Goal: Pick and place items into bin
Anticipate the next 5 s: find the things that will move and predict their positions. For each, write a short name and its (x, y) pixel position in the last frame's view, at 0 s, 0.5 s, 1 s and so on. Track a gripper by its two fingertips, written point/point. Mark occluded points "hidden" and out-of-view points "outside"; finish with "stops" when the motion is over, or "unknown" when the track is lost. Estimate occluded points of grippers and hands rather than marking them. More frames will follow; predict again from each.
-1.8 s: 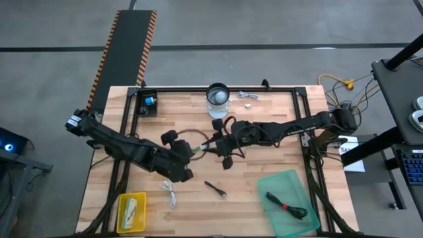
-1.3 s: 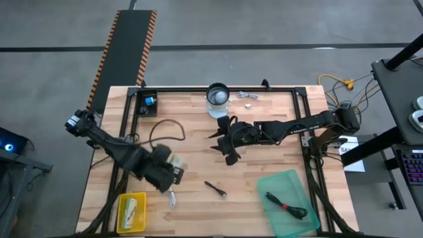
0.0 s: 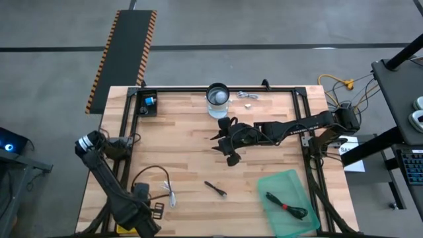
robot's left gripper: (140, 208)/(141, 208) (136, 211)/(137, 211) (137, 208)/(138, 208) (139, 210)/(141, 210) (137, 209)/(143, 211) (152, 193)/(157, 196) (172, 187)/(173, 192) (170, 188)/(169, 193) (170, 188)/(167, 193) (173, 186)/(170, 190) (174, 186)/(174, 186)
robot's right gripper: (212, 147)/(211, 140) (212, 147)/(211, 140) (212, 147)/(211, 140) (212, 146)/(211, 140) (212, 146)/(211, 140) (213, 147)/(211, 141) (217, 147)/(216, 141) (219, 142)/(218, 136) stops

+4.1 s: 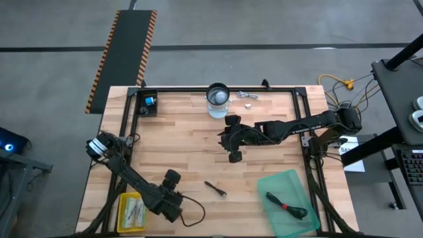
bundled white cable: hidden hidden hidden (192, 175) (203, 171) (209, 166) (214, 161) (221, 157) (233, 158) (243, 159) hidden
robot's left gripper: (170, 188)/(168, 192) (173, 186)/(171, 190) (172, 184)/(172, 185) (188, 173)/(188, 174) (204, 169)/(204, 169) (212, 160)/(212, 160) (216, 156)/(216, 156) (220, 155)/(220, 156) (221, 154)/(221, 155) (218, 148)/(216, 157) (217, 145)/(216, 154)
robot's right gripper: (219, 142)/(218, 136) (219, 142)/(218, 136) (220, 139)/(220, 133) (234, 158)/(232, 151) (244, 178)/(240, 172) (230, 171)/(227, 164) (225, 170)/(221, 158) (224, 168)/(222, 160) (223, 161)/(223, 160) (245, 162)/(245, 161) (278, 181)/(278, 181)

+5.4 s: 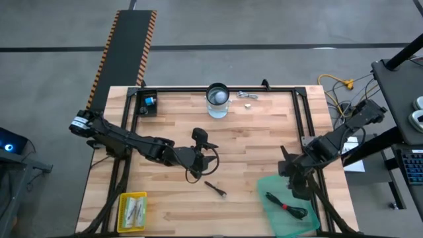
small bundled black cable: (215, 189) (215, 189) (215, 189) (215, 189) (217, 187) (227, 176) (235, 167) (239, 162) (241, 161) (248, 167) (267, 177)
robot's left gripper: (217, 145)/(216, 154) (215, 146)/(213, 155) (212, 172)/(207, 181) (212, 180)/(207, 187) (210, 181)/(209, 182) (214, 169)/(214, 169) (227, 162)/(227, 162) (230, 156)/(230, 156) (232, 155)/(232, 155) (232, 154)/(232, 155) (226, 149)/(223, 159)
robot's right gripper: (290, 189)/(290, 188) (290, 192)/(289, 186) (285, 188)/(284, 182) (283, 187)/(282, 180) (281, 185)/(280, 180) (257, 164)/(257, 159) (253, 169)/(252, 159) (246, 174)/(246, 158) (245, 169)/(245, 160) (245, 165)/(245, 164) (268, 178)/(267, 178)

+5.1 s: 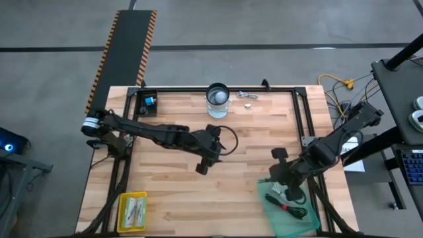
small bundled black cable: (270, 179) (288, 186) (281, 188) (272, 186) stops
robot's left gripper: (225, 148)/(222, 158) (222, 149)/(219, 159) (219, 148)/(216, 158) (207, 144)/(204, 154) (194, 133)/(193, 144) (187, 129)/(187, 140) stops
robot's right gripper: (272, 180)/(272, 179) (293, 189)/(292, 188) (293, 192)/(292, 184) (268, 158)/(268, 151) (254, 111)/(255, 103) (252, 100)/(255, 91) (249, 99)/(250, 91) (251, 98)/(252, 90) (255, 99)/(257, 93) (254, 98)/(256, 93) (257, 97)/(257, 97)

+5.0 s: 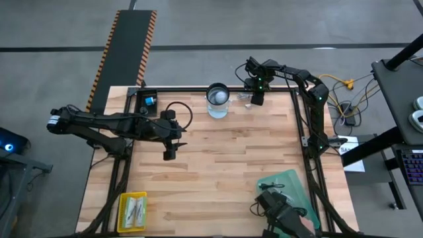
bundled light grey cable: (247, 96) (252, 98) (254, 112) (266, 148) (276, 174) (279, 183) (282, 191) stops
robot's left gripper: (186, 130)/(187, 141) (186, 130)/(187, 141) (186, 130)/(187, 141) (186, 130)/(187, 141) (186, 131)/(187, 141) (186, 131)/(187, 141) (184, 131)/(185, 142) (170, 130)/(171, 138) (166, 134)/(166, 134) stops
robot's right gripper: (257, 97)/(257, 97) (261, 99)/(261, 99) (264, 112)/(264, 112) (285, 152)/(286, 152) (294, 185)/(294, 185) (290, 192)/(290, 187) (256, 174)/(255, 167) (253, 170)/(253, 164) (241, 165)/(241, 160) (238, 153)/(238, 149) (242, 151)/(242, 150)

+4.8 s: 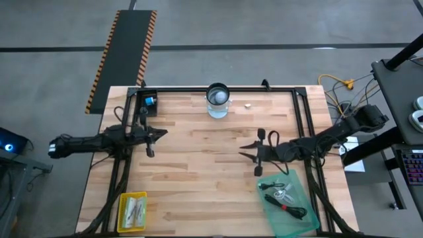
robot's left gripper: (167, 131)/(167, 131) (167, 132)/(167, 132) (167, 133)/(167, 133) (167, 139)/(167, 139) stops
robot's right gripper: (238, 152)/(238, 149) (248, 142)/(248, 142) (261, 138)/(261, 138) (268, 136)/(268, 136) (265, 138)/(265, 138) (265, 138)/(265, 138) (265, 141)/(265, 141) (268, 144)/(268, 144) stops

